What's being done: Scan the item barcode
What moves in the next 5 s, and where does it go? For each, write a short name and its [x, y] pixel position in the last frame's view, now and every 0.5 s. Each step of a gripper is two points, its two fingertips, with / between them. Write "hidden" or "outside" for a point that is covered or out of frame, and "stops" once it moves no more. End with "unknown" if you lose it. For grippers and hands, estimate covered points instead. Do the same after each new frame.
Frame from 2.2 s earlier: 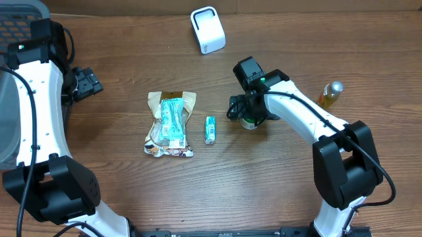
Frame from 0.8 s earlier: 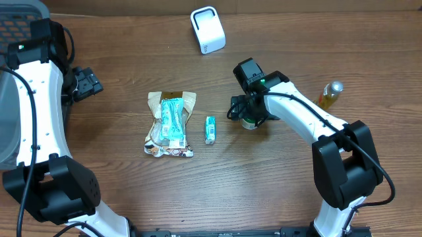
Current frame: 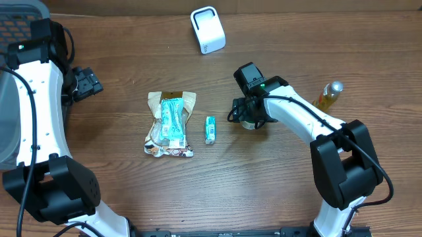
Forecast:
robot's right gripper: [241, 117]/[265, 116] [243, 119]/[263, 119] [245, 126]/[264, 126] [236, 121]/[265, 121] [239, 122]/[265, 122] [238, 123]/[267, 122] [241, 125]/[265, 124] [241, 124]/[264, 123] [243, 125]/[264, 124] [246, 126]/[264, 125] [237, 111]/[256, 111]

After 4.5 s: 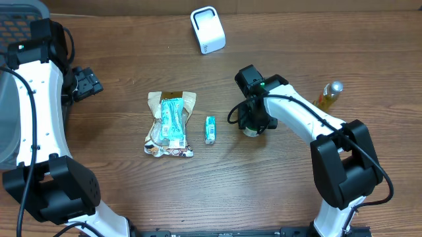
green-lidded jar: [253, 123] [246, 114] [226, 122] [217, 127] [216, 128] [219, 125] [228, 111] [227, 83] [216, 49] [205, 15] [200, 4]
robot's right gripper: [246, 126]/[264, 125] [237, 111]/[256, 111] [215, 120]/[232, 124] [206, 124]/[222, 133] [206, 123]/[222, 134] [206, 120]/[222, 131] [223, 108]/[241, 112] [219, 68]/[238, 67] [204, 25]/[223, 24] [198, 12]/[216, 10] [195, 7]/[211, 4]

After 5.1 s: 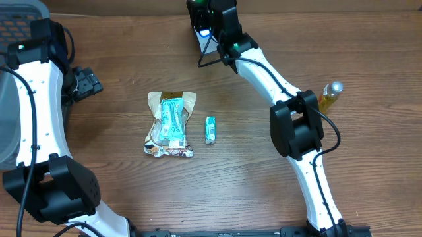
green-lidded jar: [199, 3] [205, 4] [205, 5] [205, 7] [219, 30] [244, 68] [267, 101] [274, 104] [277, 106] stops
robot's right gripper: [195, 8]/[211, 5] [203, 10]/[219, 8] [202, 9]/[219, 6] [203, 13]/[218, 9] [207, 16]/[223, 12] [243, 72]/[262, 67] [262, 105]/[280, 104] [269, 107]/[287, 107] [266, 108]/[290, 107] [260, 88]/[288, 88] [252, 81]/[259, 82]

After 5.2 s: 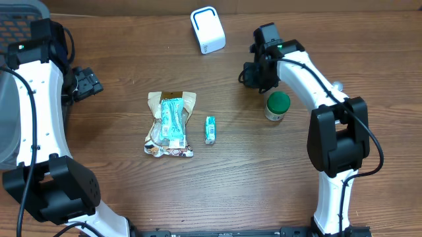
green-lidded jar: [277, 106] [293, 112] [308, 118] [313, 120] [313, 121] [313, 121] stops
robot's right gripper: [248, 85]/[251, 85] [269, 101]/[272, 102] [295, 110]/[300, 110] [298, 111]/[303, 112] [297, 111]/[304, 112] [247, 117]/[254, 118] [226, 128]/[232, 128] [215, 131]/[223, 130] [203, 136]/[214, 134] [202, 136]/[215, 132] [206, 134]/[220, 131]

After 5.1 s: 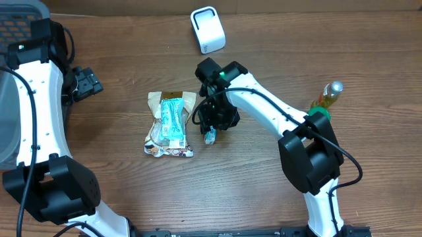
small teal tissue pack: [210, 130] [210, 130] [210, 130] [211, 130] [221, 125] [236, 116] [241, 116] [241, 117] [238, 118] [225, 123] [232, 122]
robot's right gripper: [206, 132]/[220, 129] [204, 134]/[220, 131] [205, 133]/[218, 130] [206, 134]/[218, 131] [217, 135]/[219, 135] [241, 117]/[245, 116] [240, 117]/[247, 115] [234, 117]/[251, 113] [229, 119]/[244, 117] [214, 126]/[230, 123] [216, 126]/[226, 123]

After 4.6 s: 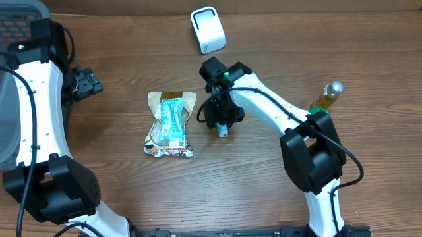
small teal tissue pack: [222, 124] [234, 122] [247, 120] [247, 114] [235, 118] stops
robot's right gripper: [212, 127]/[227, 123] [218, 125]/[225, 123] [247, 120]/[250, 119] [246, 114]/[251, 113] [233, 117]/[245, 114] [230, 112]/[259, 109] [247, 115]/[258, 114] [242, 115]/[253, 115] [240, 113]/[250, 113] [240, 120]/[248, 120] [238, 117]/[246, 116]

